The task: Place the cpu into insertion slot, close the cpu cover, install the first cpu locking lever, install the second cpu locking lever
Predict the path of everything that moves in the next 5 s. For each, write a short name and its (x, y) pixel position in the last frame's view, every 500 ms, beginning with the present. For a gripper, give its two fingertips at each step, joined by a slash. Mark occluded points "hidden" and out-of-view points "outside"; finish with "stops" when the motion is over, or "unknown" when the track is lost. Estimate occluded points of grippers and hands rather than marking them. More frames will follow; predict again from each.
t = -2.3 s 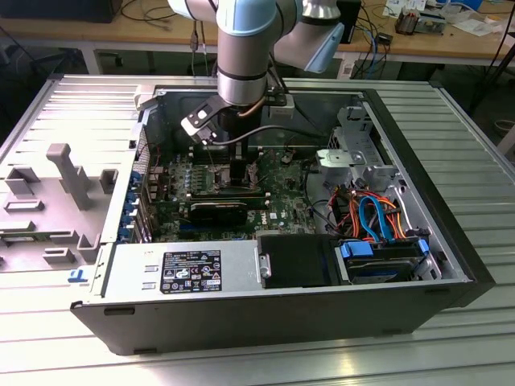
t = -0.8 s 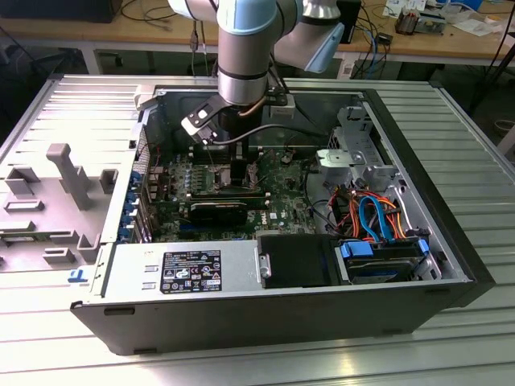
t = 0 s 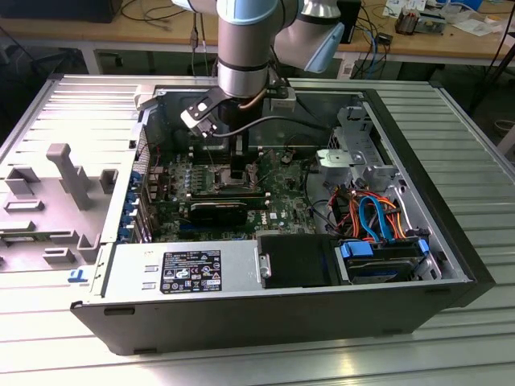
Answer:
gripper: (236, 178)/(236, 164) (236, 175)/(236, 170) (236, 174)/(236, 173) (237, 176)/(237, 176) (237, 178)/(237, 177) (238, 178)/(238, 178) (238, 179)/(238, 179) (238, 179)/(238, 179) (238, 179)/(238, 179) (238, 176)/(238, 176) (238, 173)/(238, 173)

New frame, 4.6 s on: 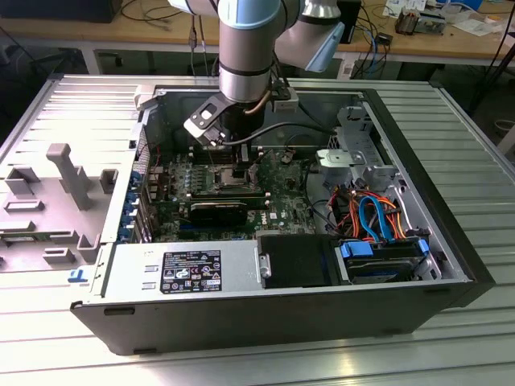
gripper: (238, 176)/(238, 175) (238, 173)/(238, 172) (238, 171)/(238, 171) (238, 169)/(238, 168) (239, 165)/(238, 165) (239, 161)/(239, 161) (239, 157)/(239, 157) (239, 155)/(239, 155) (239, 153)/(239, 153) stops

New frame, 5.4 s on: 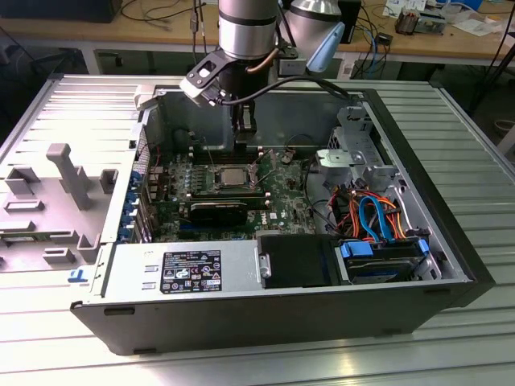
gripper: (239, 150)/(239, 149) (239, 150)/(239, 149) (240, 150)/(240, 150) (252, 150)/(252, 150) (262, 150)/(262, 150) (273, 151)/(273, 151) (288, 154)/(288, 154) (289, 157)/(289, 157) (288, 159)/(288, 159) (284, 158)/(284, 158) (272, 158)/(272, 158)

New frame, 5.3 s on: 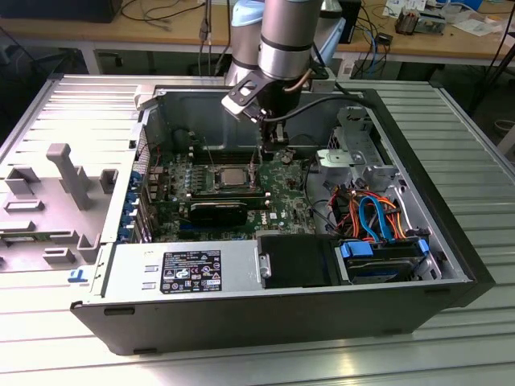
metal CPU socket cover: (255, 162) (253, 162) (252, 162) (250, 162) (239, 171) (234, 175) stops
gripper: (267, 158)/(267, 158) (263, 158)/(263, 158) (261, 159)/(261, 158) (259, 159)/(259, 158) (257, 159)/(257, 158) (255, 159)/(255, 158) (252, 159)/(252, 159) (250, 160)/(250, 160) (247, 162)/(247, 161) stops

